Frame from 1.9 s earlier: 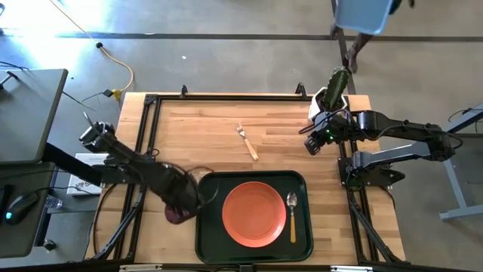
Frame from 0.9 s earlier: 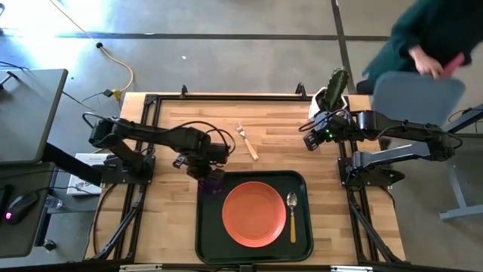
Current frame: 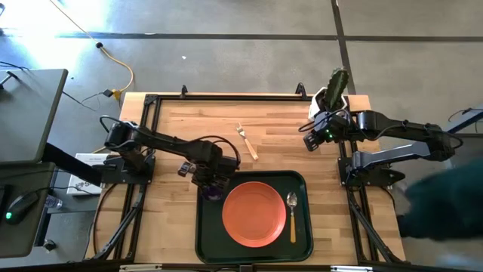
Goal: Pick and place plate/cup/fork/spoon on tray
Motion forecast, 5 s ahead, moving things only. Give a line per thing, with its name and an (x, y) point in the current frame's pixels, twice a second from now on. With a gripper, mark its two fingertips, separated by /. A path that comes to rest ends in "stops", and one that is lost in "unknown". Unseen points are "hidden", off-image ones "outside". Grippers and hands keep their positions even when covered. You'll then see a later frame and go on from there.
robot's left gripper: (202, 188)/(203, 188) (203, 188)/(203, 188) (201, 187)/(204, 189) (201, 188)/(205, 190) (206, 187)/(209, 189) (197, 185)/(200, 186) (195, 175)/(198, 177) (192, 135)/(195, 137) (189, 111)/(191, 114) (179, 91)/(181, 94) (167, 83)/(171, 85)
robot's right gripper: (310, 133)/(313, 131) (310, 133)/(313, 131) (310, 133)/(313, 131) (310, 133)/(313, 131) (310, 133)/(313, 131) (310, 134)/(313, 131) (307, 134)/(311, 132) (295, 126)/(298, 124) (285, 101)/(289, 98) (292, 76)/(296, 74) (273, 76)/(278, 73)

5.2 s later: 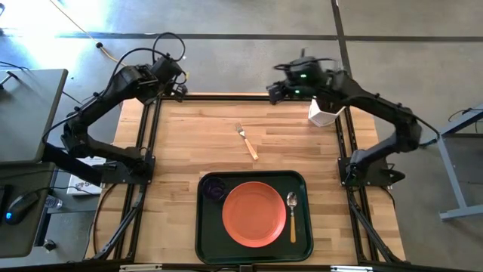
fork with peach handle: (247, 141) (247, 141) (247, 141) (247, 141) (247, 141) (248, 140) (249, 142) (248, 147) (265, 153) (281, 163) (294, 184)
robot's left gripper: (164, 81)/(168, 83) (163, 80)/(167, 82) (165, 82)/(169, 84) (166, 83)/(169, 85) (166, 83)/(169, 85) (166, 83)/(169, 85) (167, 84)/(170, 86) (172, 88)/(175, 90) stops
robot's right gripper: (268, 88)/(273, 85) (257, 117)/(263, 114) (250, 133)/(255, 130) (244, 143)/(249, 139) (245, 146)/(249, 143) (248, 146)/(248, 146) (249, 147)/(249, 147) (248, 149)/(249, 148) (264, 153)/(265, 153) (281, 165)/(281, 165) (297, 180)/(297, 180)

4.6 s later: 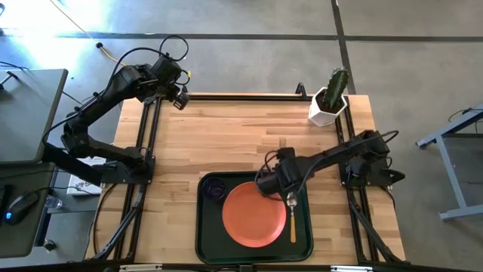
fork with peach handle: (285, 165) (296, 189) (301, 205) (301, 215) (301, 220) stops
robot's right gripper: (285, 167)/(285, 167) (300, 187)/(300, 187) (305, 205)/(305, 205) (301, 216)/(302, 216) (300, 223)/(301, 223) (302, 220)/(302, 220) (300, 221)/(300, 221) (299, 221)/(301, 221) (298, 220)/(302, 220) (299, 217)/(303, 217) (295, 220)/(300, 220)

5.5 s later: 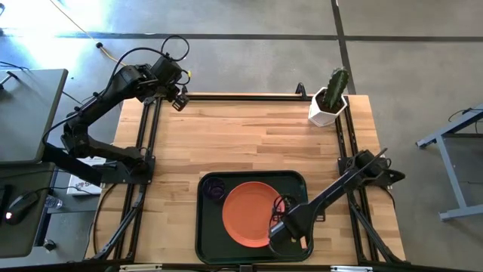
robot's right gripper: (296, 210)/(300, 210) (295, 199)/(300, 197) (296, 182)/(300, 180) (305, 169)/(309, 168) (291, 182)/(295, 182) (292, 187)/(296, 186) (291, 190)/(295, 189) (292, 193)/(295, 192) stops

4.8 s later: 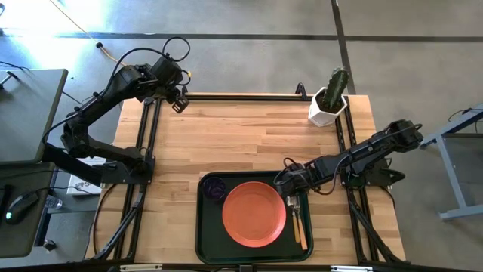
robot's right gripper: (287, 195)/(290, 194) (291, 194)/(294, 193) (291, 194)/(294, 193) (289, 197)/(293, 197) (288, 198)/(292, 198) (288, 205)/(292, 205) (293, 219)/(297, 219) (291, 223)/(295, 223) stops

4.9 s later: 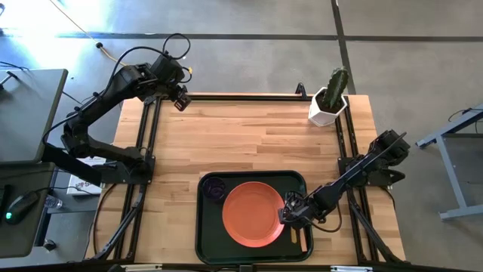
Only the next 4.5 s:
robot's left gripper: (177, 87)/(179, 90) (177, 87)/(179, 90) (177, 87)/(179, 90) (178, 88)/(180, 91) (188, 98)/(190, 100) (211, 106)/(213, 108) (236, 131)/(238, 133) (219, 145)/(220, 148) (199, 147)/(199, 150) (192, 152)/(191, 155)
robot's right gripper: (291, 224)/(295, 224) (291, 223)/(295, 223) (291, 222)/(295, 222) (291, 207)/(295, 207) (289, 163)/(292, 162) (312, 133)/(313, 130) (332, 125)/(333, 121) (335, 112)/(337, 109) (343, 101)/(345, 99) (343, 100)/(345, 99)

